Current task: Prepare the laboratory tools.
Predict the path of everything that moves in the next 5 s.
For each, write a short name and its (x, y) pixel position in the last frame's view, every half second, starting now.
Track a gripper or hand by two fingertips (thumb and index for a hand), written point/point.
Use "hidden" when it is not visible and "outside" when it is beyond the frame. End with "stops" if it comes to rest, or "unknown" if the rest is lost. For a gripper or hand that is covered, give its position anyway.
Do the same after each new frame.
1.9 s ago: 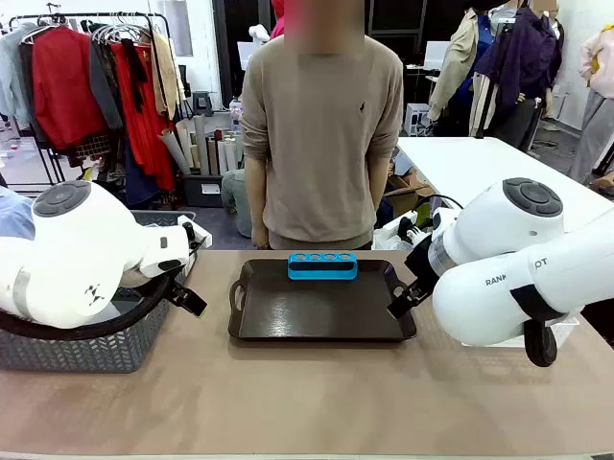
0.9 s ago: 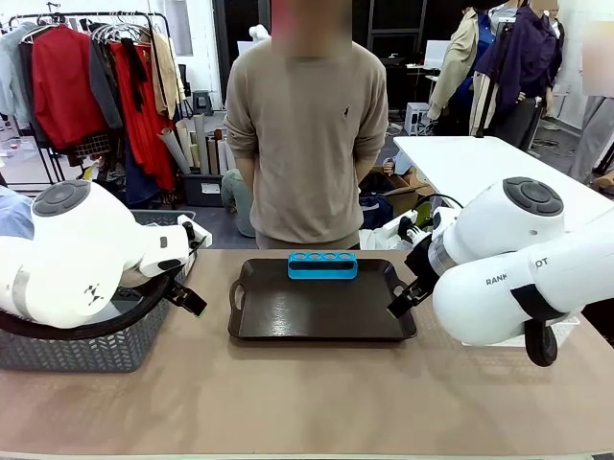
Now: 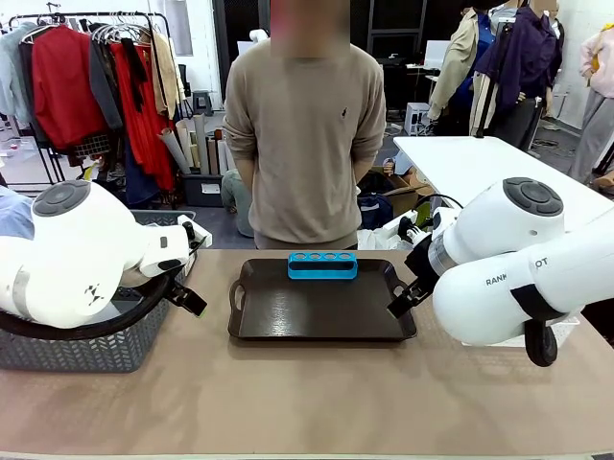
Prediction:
hand on the right: outside outside outside outside outside (376, 259)/(383, 271) (376, 261)/(383, 273) (376, 261)/(382, 273) (375, 261)/(382, 273) (384, 244)/(391, 255) (392, 227)/(400, 237)
robot's left gripper: (200, 315)/(170, 295) (206, 317)/(176, 299) (202, 284)/(179, 268) (185, 257)/(165, 241) (184, 260)/(164, 243) (154, 227)/(137, 211) (128, 175)/(115, 158) (110, 157)/(99, 139) (105, 154)/(93, 139) stops
robot's right gripper: (413, 284)/(383, 305) (390, 286)/(361, 306) (386, 259)/(358, 272) (407, 219)/(380, 228) (403, 225)/(376, 235) (422, 180)/(398, 188) (454, 125)/(433, 127) (498, 109)/(486, 108) (531, 114)/(527, 117) (534, 117)/(529, 121) (534, 118)/(529, 121)

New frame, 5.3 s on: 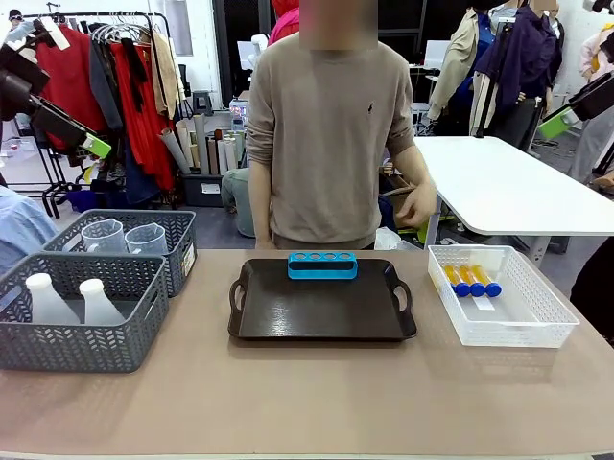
yellow test tube with blue cap: (485, 281) (485, 281) (485, 281) (469, 228) (351, 114) hidden hidden hidden (333, 87) (347, 208) (348, 250)
hand on the right: (397, 217)/(405, 226) (458, 244)/(473, 253) (485, 283)/(500, 292) (466, 224)/(479, 224) (357, 103)/(352, 84) outside outside outside (339, 73)/(337, 52) (353, 191)/(354, 197) (349, 232)/(354, 246)
robot's left gripper: (105, 153)/(93, 138) (104, 155)/(96, 141) (93, 148)/(94, 141) (95, 149)/(96, 141) (96, 150)/(96, 142) (123, 199)/(119, 180) (131, 231)/(110, 212) (129, 229)/(108, 210) (145, 254)/(117, 240) (153, 255)/(121, 244) (155, 264)/(123, 256)

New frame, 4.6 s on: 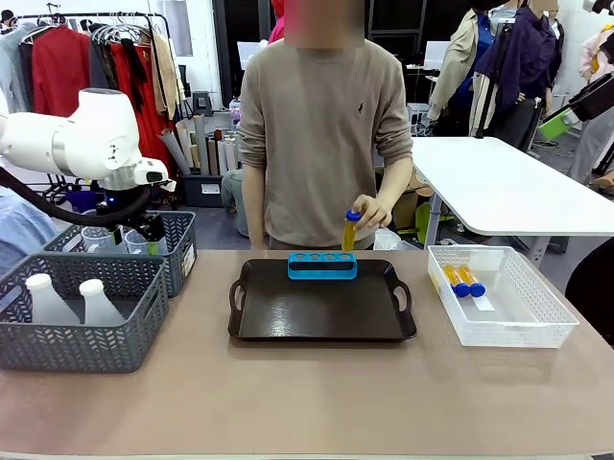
yellow test tube with blue cap: (350, 232) (347, 254) stops
yellow test tube with blue cap: (471, 281) (471, 281) (471, 281) (471, 281) (471, 281) (471, 281) (469, 273) (459, 237) hidden hidden hidden
clear plastic measuring cup: (147, 249) (147, 249) (147, 246) (147, 244) (146, 231) (136, 178) (127, 129) (118, 100) (122, 92) (126, 85) (147, 75)
hand on the right: (356, 215)/(357, 227) (347, 237)/(353, 250) (355, 240)/(365, 251) (363, 244)/(376, 251) (379, 249)/(395, 255) (429, 264)/(444, 270) (466, 269)/(481, 274) (454, 236)/(473, 234) outside outside outside
robot's left gripper: (152, 255)/(120, 245) (156, 266)/(125, 258) (152, 267)/(129, 262) (142, 264)/(136, 263) (138, 252)/(133, 251) (119, 196)/(114, 195) (105, 138)/(100, 135) (82, 105)/(79, 103) (66, 95)/(64, 94) (75, 95)/(74, 94) (114, 73)/(114, 73)

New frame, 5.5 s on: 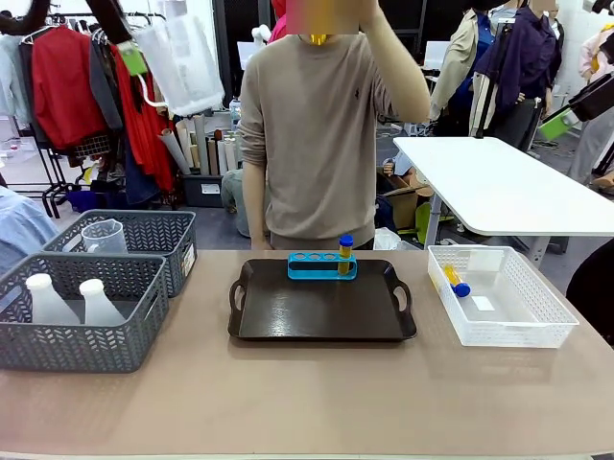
yellow test tube with blue cap: (319, 11) (323, 142) (326, 220) (329, 251) (330, 255) (330, 255) (330, 255) (330, 255) (330, 255) hidden hidden
yellow test tube with blue cap: (456, 281) (456, 281) (456, 281) (456, 281) (456, 281) (456, 281) (456, 281) (456, 281) (456, 281) (458, 277) (413, 189)
clear plastic measuring cup: (180, 65) (219, 103) (214, 109) (213, 109) (258, 138) (311, 185) (349, 238) (354, 247) (356, 261) (361, 279) (360, 283)
hand on the right: outside (329, 130)/(324, 116) (327, 201)/(330, 210) (328, 229)/(334, 245) (353, 231)/(368, 238) (374, 232)/(393, 236) (388, 244)/(404, 252) (444, 267)/(460, 275) (456, 282)/(469, 292) (457, 278)/(471, 285) (417, 184)/(423, 178)
robot's left gripper: (137, 71)/(138, 70) (184, 113)/(186, 112) (171, 114)/(173, 113) (171, 114)/(173, 113) (195, 121)/(197, 120) (280, 190)/(282, 187) (320, 244)/(320, 240) (324, 252)/(324, 248) (327, 259)/(328, 255) (334, 278)/(334, 274) (335, 288)/(335, 284)

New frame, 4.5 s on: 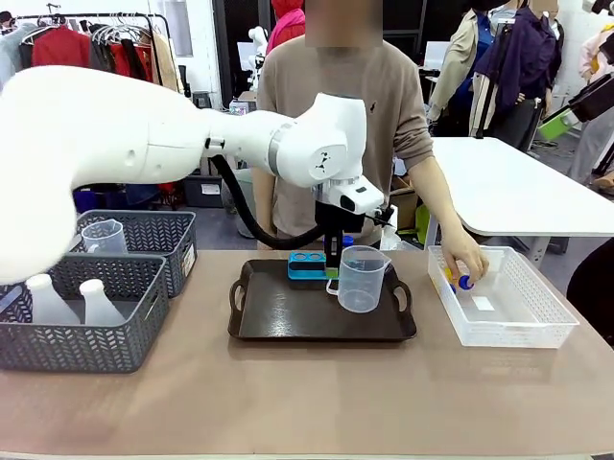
yellow test tube with blue cap: (458, 277) (413, 189) (378, 119) hidden hidden hidden hidden (331, 44) (323, 139) (316, 234) (316, 243)
hand on the right: (457, 278)/(471, 285) (417, 184)/(423, 178) (386, 109)/(384, 93) outside outside outside outside outside outside (319, 218)/(308, 213) (353, 219)/(354, 219)
robot's left gripper: (334, 278)/(334, 274) (335, 288)/(335, 284) (334, 289)/(334, 283) (333, 291)/(332, 273) (331, 282)/(330, 259) (331, 284)/(330, 261) (319, 262)/(318, 239) (250, 199)/(249, 175) (154, 187)/(139, 161) (131, 193)/(102, 170) (134, 196)/(107, 173)

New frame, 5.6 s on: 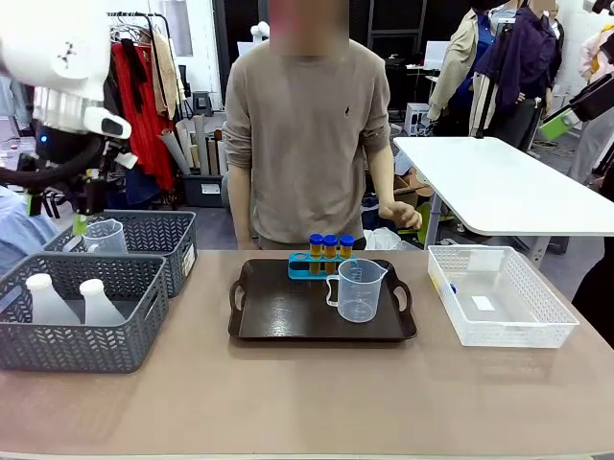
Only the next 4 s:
yellow test tube with blue cap: (443, 283) (443, 283) (443, 283) (443, 283) (443, 283) (440, 232) (360, 126) (318, 11) hidden
white plastic conical flask: (102, 314) (102, 314) (102, 314) (102, 314) (102, 314) (102, 314) (100, 314) (100, 311) (87, 239)
hand on the left: (258, 258)/(250, 271) (255, 259)/(248, 272) (268, 258)/(260, 271) (278, 256)/(271, 269) (279, 255)/(272, 268) (278, 255)/(271, 268) (278, 256)/(271, 269) stops
hand on the right: (394, 220)/(409, 226) (396, 236)/(409, 241) (400, 221)/(414, 228) (447, 267)/(461, 275) (447, 280)/(458, 291) (437, 223)/(452, 231) (366, 116)/(358, 100) (331, 0)/(321, 0) outside
robot's left gripper: (77, 232)/(39, 214) (95, 272)/(47, 263) (105, 291)/(58, 286) (117, 283)/(70, 282) (118, 287)/(72, 290) (115, 296)/(71, 298) (102, 298)/(77, 299) (101, 296)/(80, 296) (90, 222)/(68, 219)

